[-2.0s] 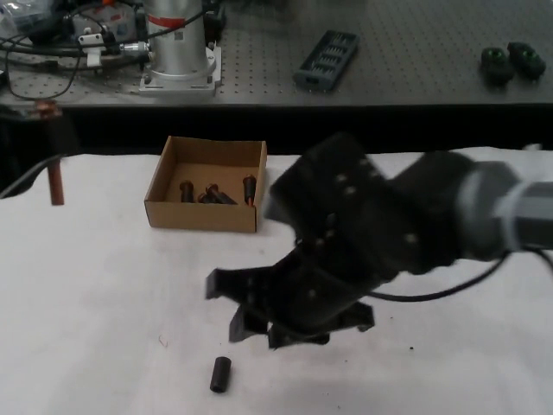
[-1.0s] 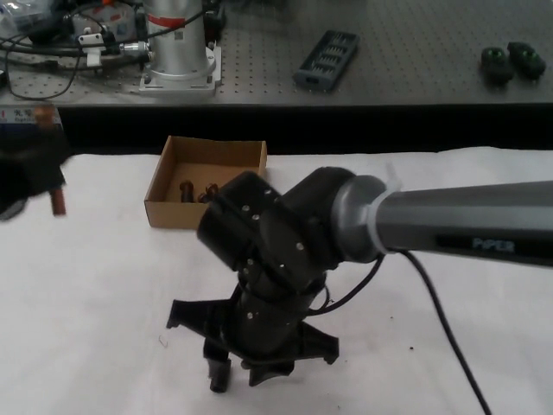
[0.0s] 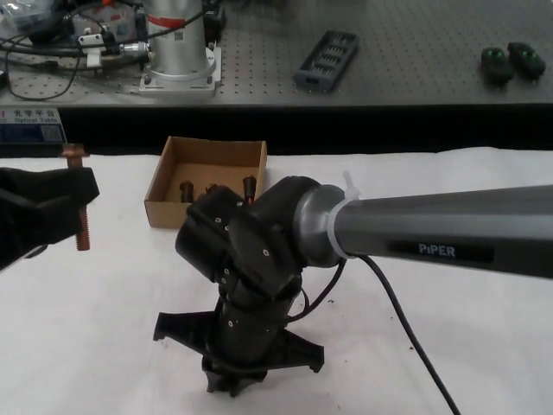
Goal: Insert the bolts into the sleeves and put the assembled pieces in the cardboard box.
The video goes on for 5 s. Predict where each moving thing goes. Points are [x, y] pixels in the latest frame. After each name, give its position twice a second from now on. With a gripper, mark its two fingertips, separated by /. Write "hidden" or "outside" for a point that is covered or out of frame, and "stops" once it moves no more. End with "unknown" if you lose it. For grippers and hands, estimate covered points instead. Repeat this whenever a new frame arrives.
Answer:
copper-colored bolt: [79, 197] [75, 163] [156, 143] [261, 140] [277, 140] [293, 140] [308, 140] [312, 152] [310, 155] [306, 153] [310, 146]
black sleeve: [223, 374] [251, 303] [308, 261] [319, 257] [312, 245] [305, 233] [298, 221] [300, 219] [307, 214] [317, 208] [313, 216]
robot's left gripper: [74, 226]/[82, 225] [74, 183]/[82, 181] [156, 169]/[162, 166] [267, 171]/[272, 169] [288, 171]/[293, 169] [296, 161]/[302, 160] [304, 166]/[310, 166] [307, 181]/[313, 181] [307, 182]/[313, 182] [302, 180]/[308, 180] [303, 170]/[309, 170]
robot's right gripper: [220, 382]/[231, 384] [247, 308]/[257, 307] [321, 275]/[327, 271] [319, 279]/[323, 273] [308, 255]/[311, 250] [297, 234]/[300, 232] [296, 234]/[300, 231] [296, 234]/[300, 231] [316, 220]/[320, 218] [316, 220]/[320, 218] [313, 226]/[317, 224]

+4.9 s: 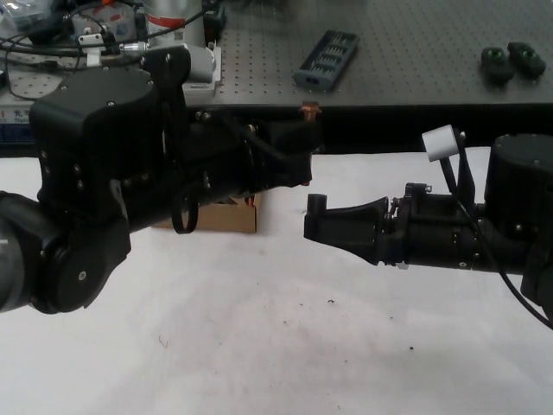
copper-colored bolt: [308, 144] [314, 155] [314, 160] [315, 165] [315, 185] [307, 214] [272, 189] [236, 164] [216, 155] [217, 168] [231, 191]
black sleeve: [315, 214] [302, 224] [304, 221] [309, 211] [311, 211] [308, 205] [272, 180] [236, 154] [215, 145] [216, 158] [230, 188]
robot's left gripper: [303, 170]/[309, 170] [308, 180]/[314, 181] [309, 185]/[315, 185] [307, 191]/[313, 192] [308, 202]/[314, 203] [281, 209]/[307, 206] [154, 210]/[173, 208] [106, 280]/[107, 280] [89, 290]/[90, 290] [58, 295]/[59, 295] [58, 299]/[59, 299]
robot's right gripper: [314, 225]/[317, 224] [301, 236]/[304, 234] [301, 235]/[304, 234] [307, 223]/[310, 221] [308, 224]/[310, 223] [312, 223]/[314, 221] [298, 173]/[302, 173] [242, 132]/[247, 133] [213, 160]/[219, 161] [216, 166]/[221, 168] [212, 163]/[229, 168]

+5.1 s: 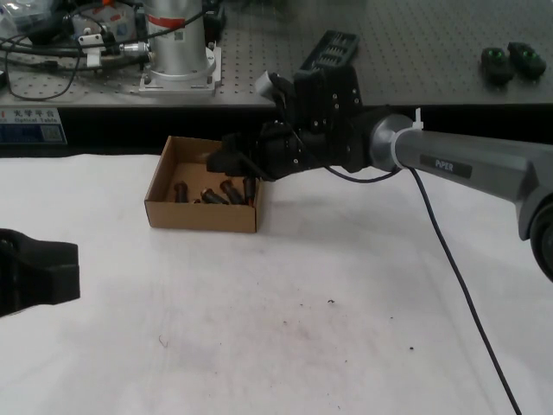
bolt and sleeve assembly: [181, 198] [170, 199] [170, 199] hidden hidden hidden [170, 199] stops
robot's left gripper: [58, 299]/[59, 299] [94, 258]/[95, 258] [169, 221]/[169, 221] [222, 236]/[223, 237] [173, 208]/[174, 208] [172, 207]/[173, 207] [130, 159]/[131, 160] [13, 169]/[14, 169] outside stops
robot's right gripper: [214, 162]/[229, 167] [280, 105]/[282, 106] [349, 158]/[351, 157] [357, 213]/[359, 213] [355, 157]/[357, 156] [355, 157]/[357, 156] [381, 109]/[382, 108] [500, 58]/[501, 54] [516, 219]/[517, 214] [490, 286]/[490, 281] [474, 346]/[475, 342]

